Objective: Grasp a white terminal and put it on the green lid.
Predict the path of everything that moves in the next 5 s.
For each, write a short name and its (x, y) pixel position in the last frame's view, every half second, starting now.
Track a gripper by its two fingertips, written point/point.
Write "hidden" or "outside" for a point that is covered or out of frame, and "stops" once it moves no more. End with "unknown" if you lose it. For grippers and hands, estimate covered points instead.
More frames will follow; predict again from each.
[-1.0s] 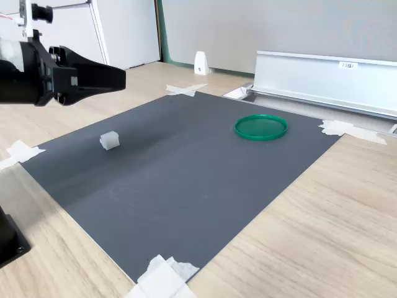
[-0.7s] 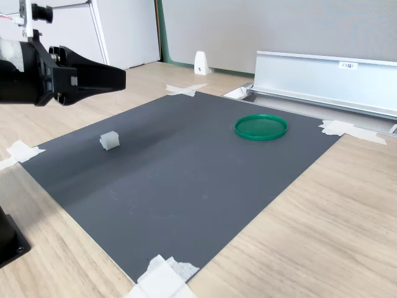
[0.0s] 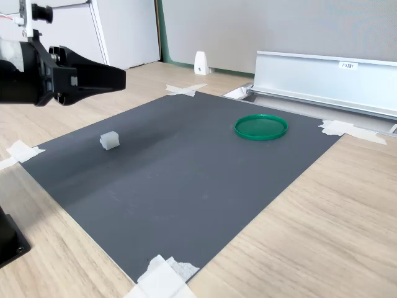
gripper: (119, 79)/(119, 79) (119, 79)/(119, 79) (121, 85)/(121, 85) (119, 83)/(119, 83) (99, 73)/(99, 73) (72, 81)/(104, 90) (65, 91)/(105, 97) (77, 112)/(112, 119) (87, 131)/(120, 138) (93, 135)/(123, 142) (103, 141)/(114, 143)

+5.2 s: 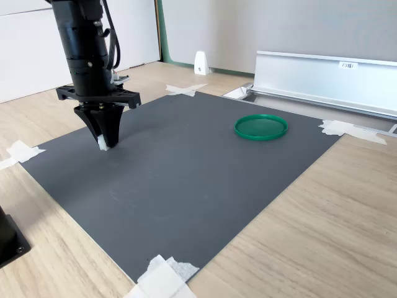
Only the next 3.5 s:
white terminal: (107, 141) (161, 115) (235, 102) (258, 115) (254, 120) stops
gripper: (106, 142)/(111, 143) (148, 114)/(153, 115) (245, 96)/(251, 96) (255, 120)/(261, 121) (242, 120)/(275, 124) (236, 89)/(269, 94) outside outside

